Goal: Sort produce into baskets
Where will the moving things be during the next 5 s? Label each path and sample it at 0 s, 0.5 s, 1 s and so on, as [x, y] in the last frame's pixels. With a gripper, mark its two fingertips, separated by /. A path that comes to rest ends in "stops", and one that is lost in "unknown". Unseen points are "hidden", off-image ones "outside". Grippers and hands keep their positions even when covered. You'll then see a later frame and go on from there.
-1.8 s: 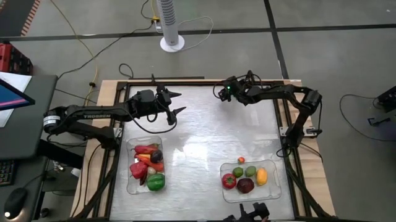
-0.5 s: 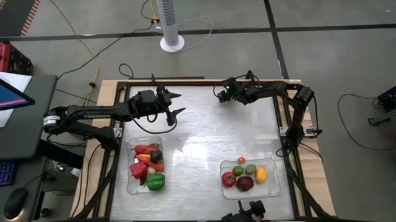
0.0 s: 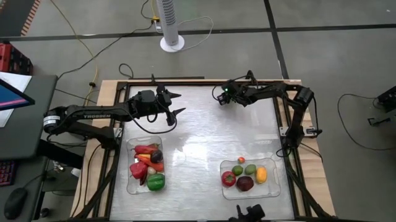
yellow lemon: hidden [228, 126] [238, 152] [248, 175] [254, 179] stops
robot's left gripper: [181, 96]/[186, 108] [171, 95]/[175, 107] [172, 104]/[173, 117] [173, 105]/[174, 118] [173, 102]/[174, 116] [173, 103]/[174, 117] [168, 101]/[170, 115] [168, 100]/[170, 114] [165, 99]/[168, 113] [160, 98]/[162, 112] [141, 101]/[141, 119]
robot's right gripper: [225, 95]/[233, 91] [225, 108]/[231, 103] [230, 159]/[232, 149] [239, 183]/[242, 173] [242, 170]/[249, 162] [238, 157]/[247, 150] [240, 150]/[250, 144] [240, 153]/[250, 146] [241, 152]/[250, 144] [243, 153]/[253, 146] [238, 151]/[249, 146]

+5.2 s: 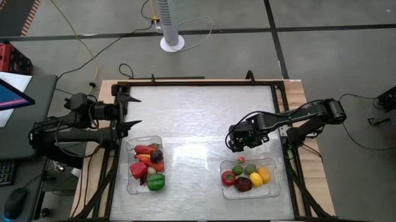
small red strawberry: [241, 160] [241, 160] [241, 160] [242, 160] [242, 160] [242, 159] [240, 152] hidden hidden [245, 176] [245, 176]
robot's left gripper: [141, 102]/[142, 119] [158, 89]/[163, 106] [159, 85]/[165, 101] [159, 85]/[166, 101] [159, 85]/[166, 101] [159, 85]/[166, 101] [159, 85]/[166, 101] [159, 86]/[165, 102] [157, 91]/[161, 108] [157, 95]/[159, 112] [169, 96]/[170, 112]
robot's right gripper: [238, 150]/[249, 147] [239, 153]/[251, 150] [238, 155]/[249, 153] [237, 163]/[247, 160] [238, 162]/[247, 159] [240, 161]/[244, 159] [239, 153]/[243, 151] [244, 173]/[251, 168] [256, 172]/[265, 163] [245, 149]/[252, 142] [241, 136]/[246, 127]

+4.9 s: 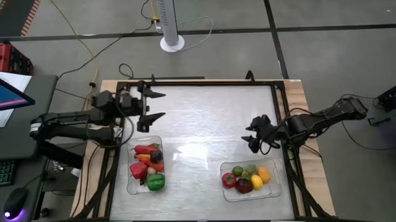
robot's left gripper: [164, 95]/[164, 112] [180, 98]/[181, 112] [168, 97]/[170, 112] [155, 103]/[157, 115] [145, 104]/[148, 115] [151, 111]/[154, 123] [153, 113]/[156, 125] stops
robot's right gripper: [241, 139]/[246, 130] [239, 126]/[242, 117] [253, 118]/[254, 107] [255, 119]/[256, 108] [254, 118]/[256, 108] [253, 121]/[255, 111] [252, 123]/[254, 113] [250, 129]/[253, 119] stops

